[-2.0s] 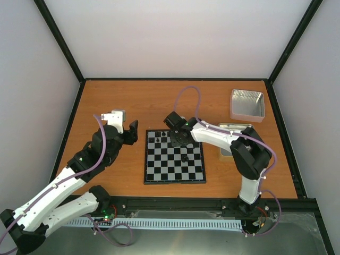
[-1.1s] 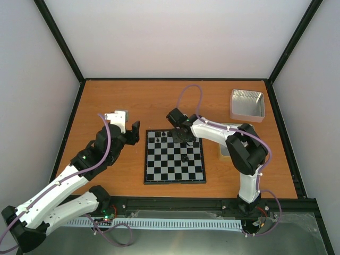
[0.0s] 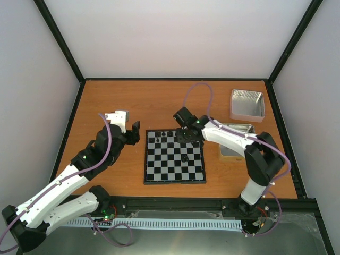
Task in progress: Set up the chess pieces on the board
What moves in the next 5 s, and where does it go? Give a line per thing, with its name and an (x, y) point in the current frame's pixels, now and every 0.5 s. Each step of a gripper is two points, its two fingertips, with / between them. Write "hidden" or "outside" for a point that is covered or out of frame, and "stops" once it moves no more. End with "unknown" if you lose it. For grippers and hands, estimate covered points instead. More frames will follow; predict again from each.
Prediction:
robot's left gripper: (124, 120)/(139, 122) (124, 120)/(139, 122) (124, 120)/(139, 122) (124, 120)/(139, 122) (124, 120)/(139, 122) (119, 119)/(134, 121) (114, 119)/(130, 120) (114, 119)/(130, 120) (103, 120)/(120, 119) stops
robot's right gripper: (181, 138)/(186, 137) (187, 156)/(192, 155) (185, 157)/(190, 156) (186, 158)/(189, 158) (188, 157)/(190, 157) (175, 136)/(177, 136) (172, 132)/(173, 132) (170, 133)/(172, 132) (149, 127)/(150, 127) (148, 132)/(149, 131) (149, 133)/(151, 133)

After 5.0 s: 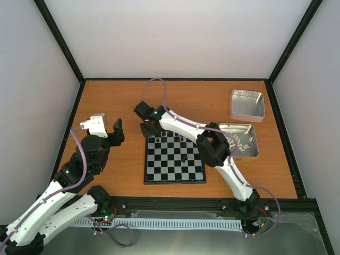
robot's right gripper: (149, 133)/(151, 133) (149, 133)/(151, 132) (148, 132)/(151, 131) (152, 127)/(157, 126) (179, 146)/(186, 144) (180, 157)/(186, 156) (182, 160)/(185, 159) (183, 159)/(184, 159) (184, 148)/(185, 148) (182, 144)/(182, 144) (178, 150)/(180, 150)

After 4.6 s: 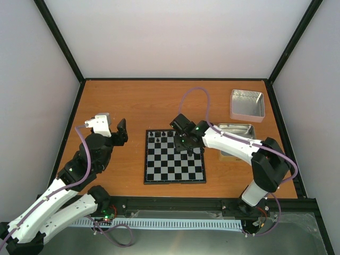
robot's right gripper: (181, 145)/(182, 145) (177, 151)/(181, 150) (177, 150)/(180, 150) (175, 144)/(176, 143) (173, 139)/(174, 138) (175, 137)/(176, 137) (175, 138)/(176, 137) (174, 139)/(178, 138) (178, 134)/(184, 133) (188, 153)/(193, 152) (188, 154)/(193, 153)

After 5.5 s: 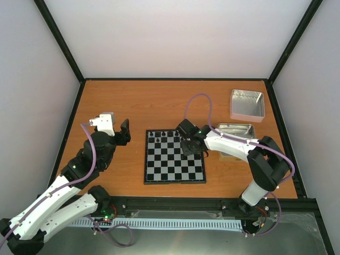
robot's right gripper: (190, 149)/(191, 149) (186, 132)/(187, 132) (183, 127)/(184, 127) (181, 132)/(183, 131) (182, 133)/(183, 132) (180, 131)/(186, 130) (183, 132)/(190, 131) (180, 155)/(187, 153) (181, 159)/(185, 158) (181, 157)/(184, 157) (181, 156)/(182, 156)

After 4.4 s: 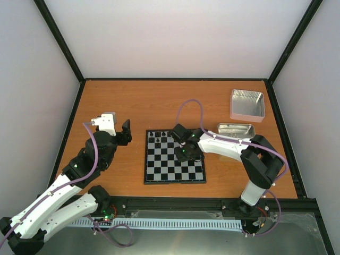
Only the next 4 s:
robot's left gripper: (112, 120)/(129, 120) (112, 120)/(129, 120) (112, 120)/(129, 120) (112, 120)/(128, 120) (112, 120)/(129, 120) (112, 119)/(132, 120) (101, 116)/(123, 118) (69, 117)/(93, 118) (62, 120)/(87, 121)
robot's right gripper: (181, 158)/(185, 157) (181, 156)/(182, 156) (170, 142)/(171, 142) (168, 139)/(169, 139) (168, 140)/(171, 139) (169, 131)/(175, 130) (211, 127)/(224, 126) (251, 124)/(272, 127) (268, 126)/(289, 130)

